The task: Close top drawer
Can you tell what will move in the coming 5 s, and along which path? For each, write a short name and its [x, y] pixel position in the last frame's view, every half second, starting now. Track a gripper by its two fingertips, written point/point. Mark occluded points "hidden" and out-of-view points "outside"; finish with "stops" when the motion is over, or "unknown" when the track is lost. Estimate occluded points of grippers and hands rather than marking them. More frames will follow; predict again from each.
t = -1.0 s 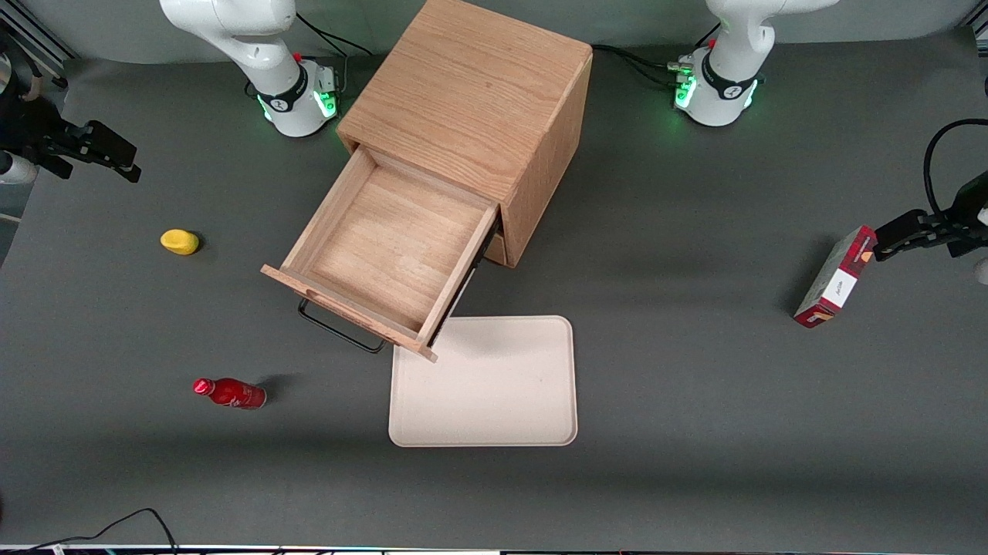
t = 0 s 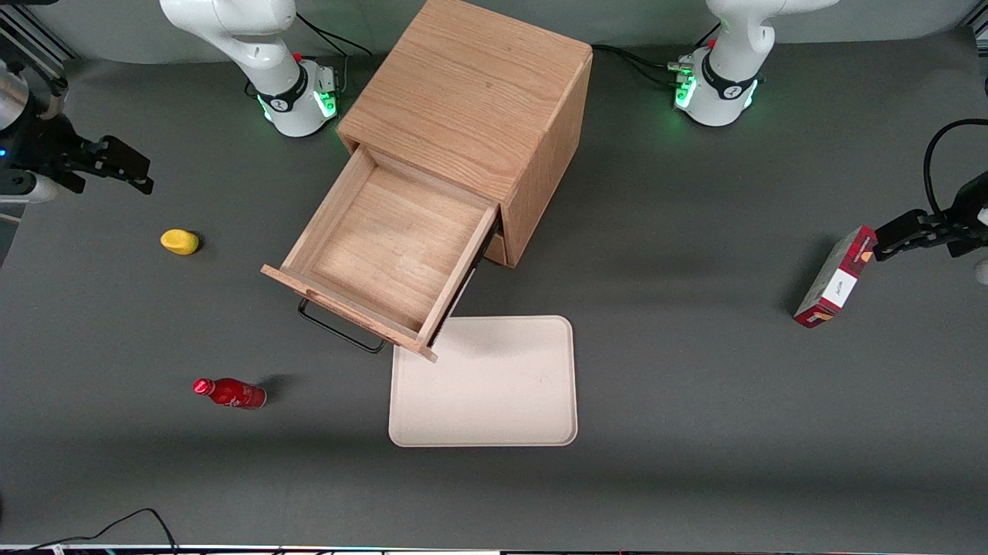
wooden top drawer: [386, 251] [386, 251] [386, 251] [386, 251] [386, 251] [386, 251] [386, 251] [386, 251] [386, 251] [386, 251] [396, 234]
gripper: [87, 188]/[150, 189] [72, 198]/[137, 194] [82, 229]/[148, 209] [204, 293]/[262, 259] [239, 317]/[281, 268] [257, 333]/[289, 282] [275, 344]/[303, 297] [298, 355]/[324, 311] [307, 362]/[334, 321] [310, 360]/[338, 320] [327, 346]/[357, 310]

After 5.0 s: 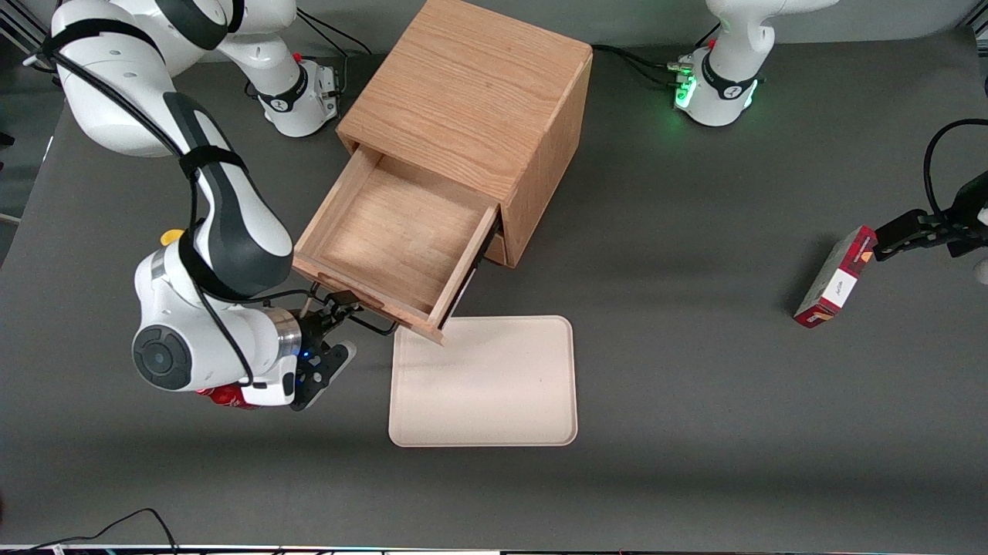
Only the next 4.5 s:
wooden top drawer: [397, 233] [409, 212] [422, 191] [434, 172] [447, 148] [456, 135] stops
gripper: [329, 344]/[359, 309] [344, 318]/[375, 283] [353, 292]/[384, 258] [358, 267]/[389, 234] [370, 237]/[401, 205] [384, 222]/[416, 191] [385, 222]/[418, 191] [352, 211]/[390, 174] [208, 140]/[274, 128] [92, 170]/[151, 178]

